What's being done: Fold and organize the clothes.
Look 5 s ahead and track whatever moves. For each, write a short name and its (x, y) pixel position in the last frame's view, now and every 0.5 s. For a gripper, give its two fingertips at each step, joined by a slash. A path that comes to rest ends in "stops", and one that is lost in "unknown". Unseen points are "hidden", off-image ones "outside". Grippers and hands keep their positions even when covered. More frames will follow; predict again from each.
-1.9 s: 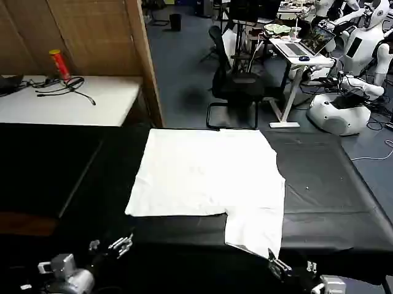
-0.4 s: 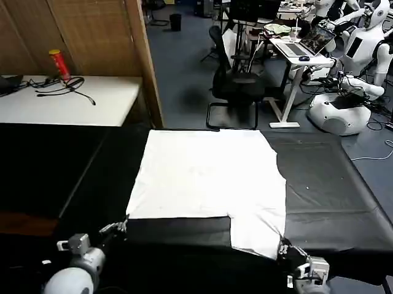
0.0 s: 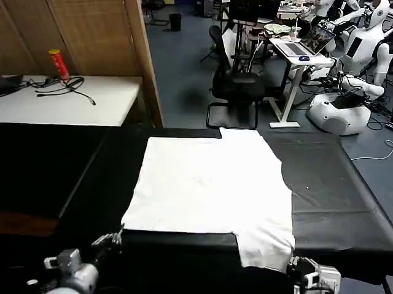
white T-shirt with logo: (214, 192) (211, 191) (210, 179) (209, 173) (209, 173) (209, 173) (208, 178) (206, 188) (204, 195) stops
robot's left gripper: (124, 227)/(124, 227) (118, 220)/(118, 220) (128, 189)/(128, 189) (119, 183)/(139, 182) (120, 186)/(140, 185) (128, 200)/(131, 200) (131, 205)/(131, 205) (123, 217)/(123, 217) (98, 234)/(122, 236) (99, 182)/(122, 181) (125, 154)/(143, 153)
robot's right gripper: (294, 248)/(294, 248) (291, 211)/(291, 211) (285, 179)/(285, 179) (266, 174)/(286, 174) (273, 190)/(294, 189) (276, 202)/(285, 202) (282, 209)/(283, 209) (285, 225)/(286, 225) (275, 233)/(300, 230) (272, 170)/(295, 168) (254, 146)/(272, 145)

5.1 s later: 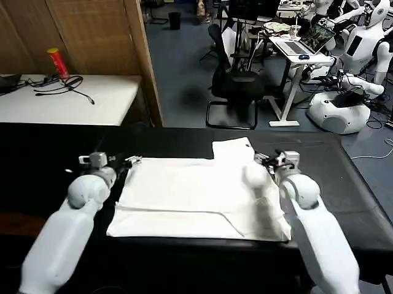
white T-shirt with logo: (204, 195) (204, 195) (204, 195) (204, 195) (202, 195) (201, 202) (201, 205) (200, 209) stops
robot's left gripper: (127, 153)/(145, 153) (132, 160)/(148, 160) (139, 160)/(142, 160) (140, 159)/(141, 159) (135, 157)/(135, 157) (129, 169)/(130, 169) (128, 186)/(129, 186) (126, 195)/(126, 195) (124, 198)/(124, 198) (110, 204)/(131, 211) (110, 181)/(131, 183)
robot's right gripper: (251, 146)/(269, 145) (248, 146)/(264, 145) (253, 148)/(254, 148) (255, 143)/(256, 143) (264, 142)/(265, 142) (272, 164)/(272, 164) (272, 188)/(272, 188) (272, 197)/(272, 197) (272, 198)/(272, 198) (263, 196)/(283, 191) (267, 175)/(287, 172)

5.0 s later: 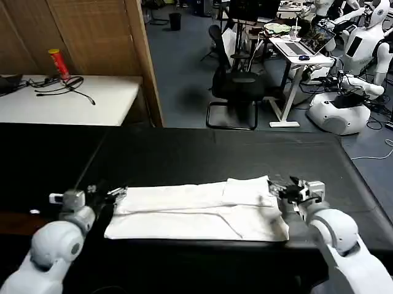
white T-shirt with logo: (199, 211) (199, 211) (199, 211) (203, 206) (203, 205) (203, 205) (203, 205) (189, 203) (147, 197) (156, 197) (163, 198)
robot's left gripper: (110, 181)/(131, 183) (120, 188)/(134, 187) (130, 190)/(130, 190) (134, 180)/(144, 180) (119, 170)/(138, 172) (116, 188)/(136, 188) (131, 197)/(134, 197) (124, 194)/(124, 194) (73, 180)/(73, 180) (113, 179)/(113, 179) (166, 180)/(166, 180)
robot's right gripper: (267, 175)/(287, 172) (259, 174)/(273, 173) (263, 176)/(265, 176) (262, 173)/(276, 173) (265, 171)/(284, 170) (261, 173)/(282, 171) (261, 170)/(282, 168) (264, 168)/(285, 166) (263, 170)/(285, 168) (265, 174)/(287, 173) (266, 177)/(288, 176)

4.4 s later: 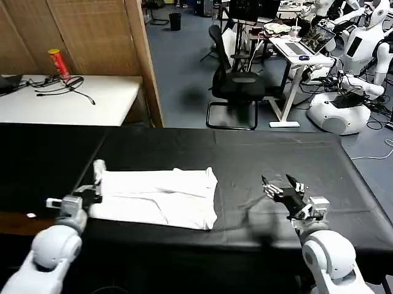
white T-shirt with logo: (154, 197) (162, 198) (169, 198) (177, 198) (177, 198) (177, 198) (177, 198) (171, 197) (133, 188) (101, 173) (116, 185)
robot's left gripper: (101, 180)/(101, 180) (158, 178)/(158, 178) (192, 180)/(192, 180) (195, 182)/(215, 184) (185, 175)/(205, 178) (138, 181)/(157, 182) (135, 189)/(150, 186) (146, 188)/(146, 188) (116, 175)/(116, 175) (72, 143)/(72, 143) (147, 180)/(169, 186)
robot's right gripper: (264, 173)/(286, 171) (266, 177)/(288, 176) (264, 179)/(286, 179) (259, 180)/(280, 179) (235, 182)/(255, 178) (216, 191)/(234, 183) (221, 180)/(240, 176) (225, 177)/(245, 174) (233, 178)/(253, 175) (230, 180)/(251, 177) (226, 187)/(246, 184)

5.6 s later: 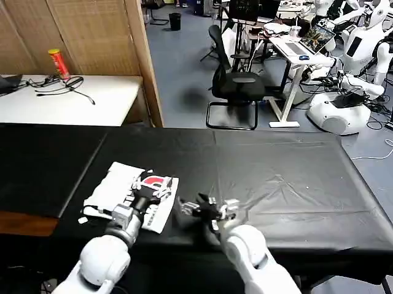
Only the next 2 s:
white T-shirt with logo: (130, 197) (130, 197) (169, 195) (182, 193) (196, 191)
robot's left gripper: (157, 171)/(178, 179) (142, 165)/(165, 172) (134, 168)/(157, 174) (132, 178)/(153, 181) (129, 186)/(152, 189)
robot's right gripper: (184, 195)/(202, 191) (171, 195)/(172, 195) (195, 190)/(195, 190) (233, 183)/(251, 177) (250, 194)/(272, 189)

